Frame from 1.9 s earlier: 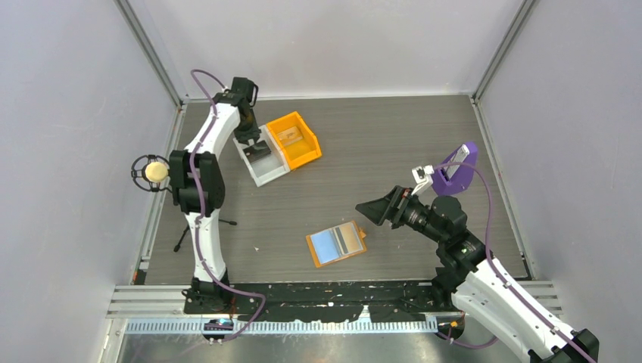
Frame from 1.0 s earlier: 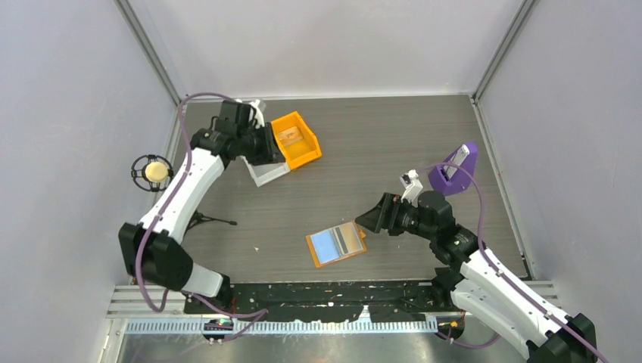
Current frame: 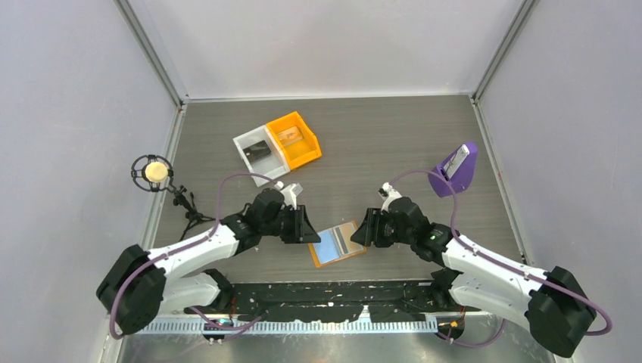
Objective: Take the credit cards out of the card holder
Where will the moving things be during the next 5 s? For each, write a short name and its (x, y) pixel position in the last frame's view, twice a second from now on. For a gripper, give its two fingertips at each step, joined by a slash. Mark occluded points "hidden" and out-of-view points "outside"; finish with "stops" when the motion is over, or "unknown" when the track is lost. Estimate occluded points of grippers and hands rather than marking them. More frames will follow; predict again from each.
robot's left gripper: (316, 239)/(320, 239) (323, 251)/(327, 251) (323, 251)/(327, 251) (324, 251)/(328, 251) (320, 249)/(325, 248) stops

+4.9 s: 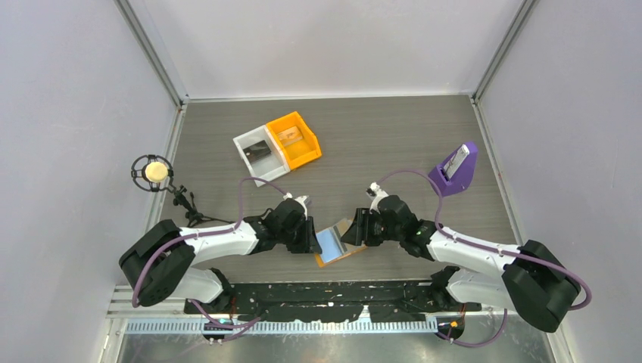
first gold credit card: (346, 236) (340, 238) (329, 243) (328, 244) (328, 244) (329, 242) (332, 241) (332, 242) (332, 242) (335, 240) (339, 238)
robot's right gripper: (342, 239)/(352, 239) (332, 243)/(342, 242) (331, 242)/(340, 241) (347, 238)/(358, 237) (337, 233)/(346, 232) (331, 242)/(339, 242) (334, 243)/(341, 243) (337, 242)/(344, 241) (335, 244)/(343, 244) (342, 239)/(343, 239) (348, 235)/(348, 235)

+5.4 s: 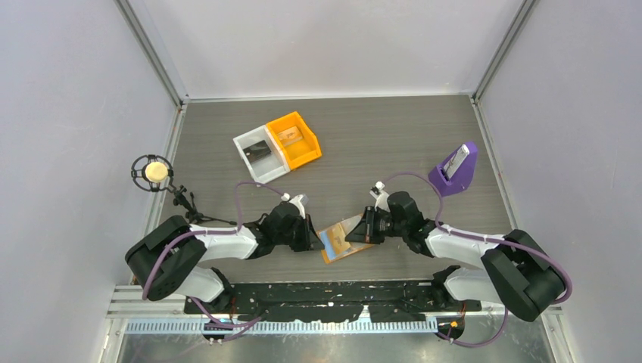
first gold credit card: (340, 239) (347, 229) (351, 220) (349, 221) (343, 236) (341, 244) (341, 244) (337, 238) (319, 198) (298, 147) (292, 132)
robot's left gripper: (323, 246)/(324, 246) (323, 246)/(324, 246) (321, 248)/(324, 247) (316, 221)/(322, 222) (315, 227)/(321, 233) (324, 231)/(330, 236) (326, 233)/(330, 237) (330, 232)/(331, 232) (304, 188)/(305, 188) (288, 133)/(288, 133) (283, 121)/(283, 121)
robot's right gripper: (346, 239)/(346, 239) (353, 231)/(353, 231) (362, 218)/(362, 218) (360, 221)/(360, 221) (353, 237)/(353, 237) (351, 241)/(351, 241) (351, 241)/(351, 241) (350, 240)/(350, 239) (347, 231)/(355, 221) (345, 225)/(356, 218) (340, 220)/(353, 216)

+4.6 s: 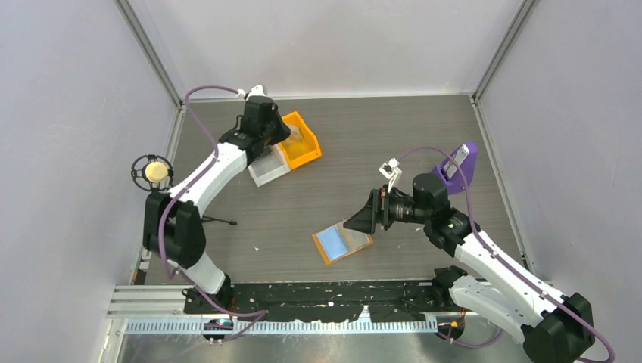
robot's left gripper: (288, 130)/(288, 130) (283, 120)/(283, 119) (284, 124)/(284, 124) (283, 125)/(283, 125) (282, 127)/(285, 125) (277, 127)/(284, 123) (275, 111)/(284, 106) (304, 169)/(313, 167) (321, 225)/(329, 225) (323, 242)/(330, 242) (317, 254)/(323, 254)
robot's right gripper: (344, 224)/(356, 218) (339, 219)/(352, 215) (338, 212)/(352, 209) (339, 210)/(353, 207) (340, 209)/(354, 207) (341, 210)/(356, 209) (344, 211)/(360, 210) (351, 230)/(366, 230) (351, 232)/(363, 232) (353, 235)/(365, 235) (349, 238)/(361, 238)

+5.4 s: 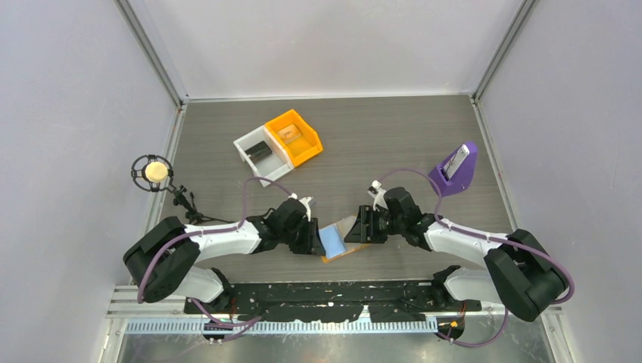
robot's left gripper: (319, 253)/(325, 252) (321, 251)/(327, 251) (313, 242)/(320, 242) (313, 236)/(320, 236) (326, 235)/(332, 234) (332, 235)/(339, 234) (335, 235)/(341, 234) (334, 235)/(341, 234) (338, 232)/(343, 231) (339, 232)/(340, 232) (332, 234)/(332, 233)
robot's right gripper: (345, 240)/(355, 240) (345, 238)/(355, 238) (330, 245)/(339, 244) (333, 237)/(343, 235) (348, 226)/(358, 225) (353, 231)/(363, 230) (355, 233)/(360, 233) stops

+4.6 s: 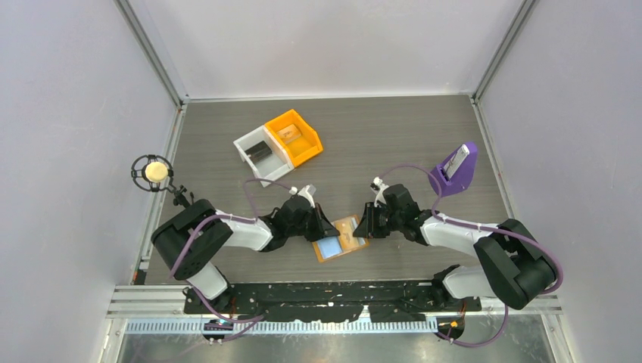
orange card holder: (339, 239) (339, 239) (335, 240) (328, 245) (321, 245) (320, 244) (330, 236) (335, 232) stops
second gold credit card: (346, 236) (341, 237) (335, 238) (327, 242) (320, 242) (318, 242) (317, 241) (319, 235) (324, 229) (330, 229) (335, 229)
robot's left gripper: (339, 233)/(339, 233) (331, 234)/(332, 234) (328, 234)/(328, 234) (318, 240)/(318, 240) (310, 240)/(311, 239) (310, 242)/(310, 242) (310, 241)/(310, 240) (312, 235)/(312, 235) (316, 226)/(317, 226) (323, 221)/(323, 221) (323, 223)/(324, 223)
robot's right gripper: (354, 234)/(357, 234) (355, 234)/(359, 234) (347, 229)/(354, 229) (341, 226)/(348, 225) (343, 231)/(352, 231) (341, 230)/(351, 229) (353, 221)/(354, 221) (359, 224)/(372, 223) (344, 221)/(356, 215) (337, 226)/(345, 222) (340, 228)/(341, 228)

